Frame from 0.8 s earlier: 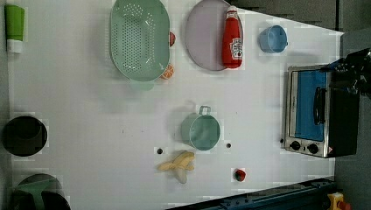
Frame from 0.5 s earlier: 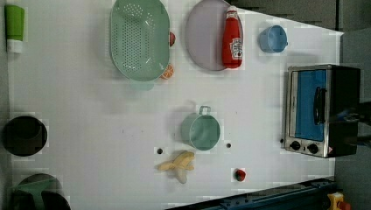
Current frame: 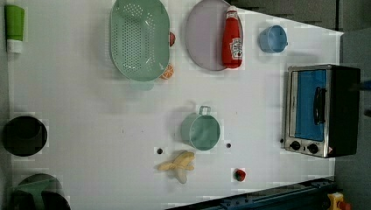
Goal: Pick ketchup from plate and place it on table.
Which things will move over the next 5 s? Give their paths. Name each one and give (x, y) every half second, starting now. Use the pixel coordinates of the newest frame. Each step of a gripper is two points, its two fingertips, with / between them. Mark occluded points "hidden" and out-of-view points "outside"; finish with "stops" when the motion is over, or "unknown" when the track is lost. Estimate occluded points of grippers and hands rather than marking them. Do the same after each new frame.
red ketchup bottle: (232, 41) (232, 41) (232, 41) (232, 41) (232, 40) (234, 39) (237, 37) (239, 36) (273, 34) (334, 38) (314, 71)
black robot gripper: (350, 88)/(364, 113) (276, 72)/(293, 89) (251, 67)/(269, 78) (235, 58)/(253, 65) (224, 53)/(242, 57) (220, 52)/(239, 55) (224, 51)/(243, 53) (228, 49)/(248, 51) (261, 47)/(284, 50) (317, 52)/(345, 58) (299, 82)/(325, 88)

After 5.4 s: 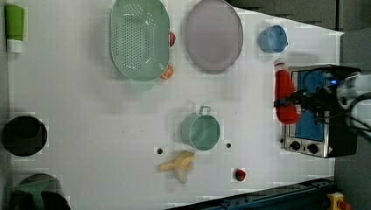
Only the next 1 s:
red ketchup bottle: (286, 95) (264, 100) (250, 101)
black robot gripper: (274, 104)/(296, 108) (253, 109)/(274, 112) (247, 107)/(265, 112)

